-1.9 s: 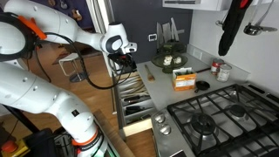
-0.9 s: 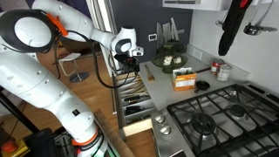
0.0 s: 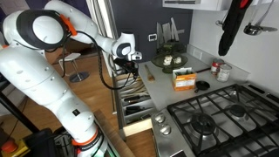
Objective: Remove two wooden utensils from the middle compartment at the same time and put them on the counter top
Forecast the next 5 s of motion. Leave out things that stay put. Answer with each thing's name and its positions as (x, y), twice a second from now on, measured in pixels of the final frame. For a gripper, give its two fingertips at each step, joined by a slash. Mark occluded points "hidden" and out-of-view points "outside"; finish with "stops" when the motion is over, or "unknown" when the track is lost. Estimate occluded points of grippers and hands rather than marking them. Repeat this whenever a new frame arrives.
gripper: (135, 79)/(127, 75) (136, 87)/(129, 83) (136, 86)/(129, 81) (137, 89)/(131, 85) (138, 94)/(132, 88) (138, 95)/(133, 89) (138, 96)/(136, 92) (138, 96)/(136, 92) (138, 96)/(137, 93) (138, 95)/(136, 93) (135, 91)/(134, 90)

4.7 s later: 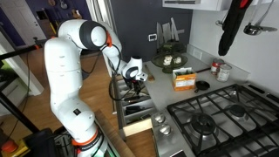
gripper: (138, 95)/(136, 91) (134, 91)/(133, 90) (134, 92)/(132, 90) (136, 92)/(133, 85) (136, 93)/(135, 88) (135, 92)/(135, 90) (136, 92)/(135, 90) (138, 94)/(135, 89) (138, 92)/(136, 89) stops

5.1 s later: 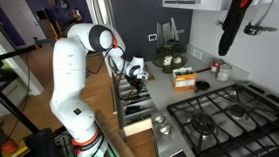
pale wooden spoon: (133, 90) (134, 89) (134, 88) (133, 88) (132, 87) (131, 85) (130, 83) (136, 80) (145, 76) (152, 76) (156, 80)
tan wooden spoon: (133, 87) (134, 87) (135, 87) (135, 88) (134, 87) (133, 85) (133, 83) (138, 81) (147, 76) (153, 77) (157, 82)
gripper: (138, 93)/(137, 91) (137, 91)/(137, 90) (139, 89)/(139, 87) (135, 93)/(135, 91) (132, 91)/(133, 89) (129, 90)/(130, 88) (129, 88)/(130, 86) (137, 84)/(139, 82) (147, 79)/(149, 77) (153, 80)/(155, 78) (156, 84)/(158, 82)

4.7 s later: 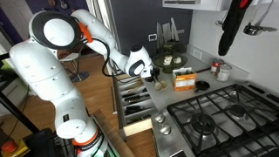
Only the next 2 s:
tan wooden spoon: (156, 79) (158, 84) stops
gripper: (155, 82)/(157, 80) (156, 85)/(159, 83) (155, 85)/(161, 79) (148, 90)/(155, 81) (138, 87)/(143, 79)

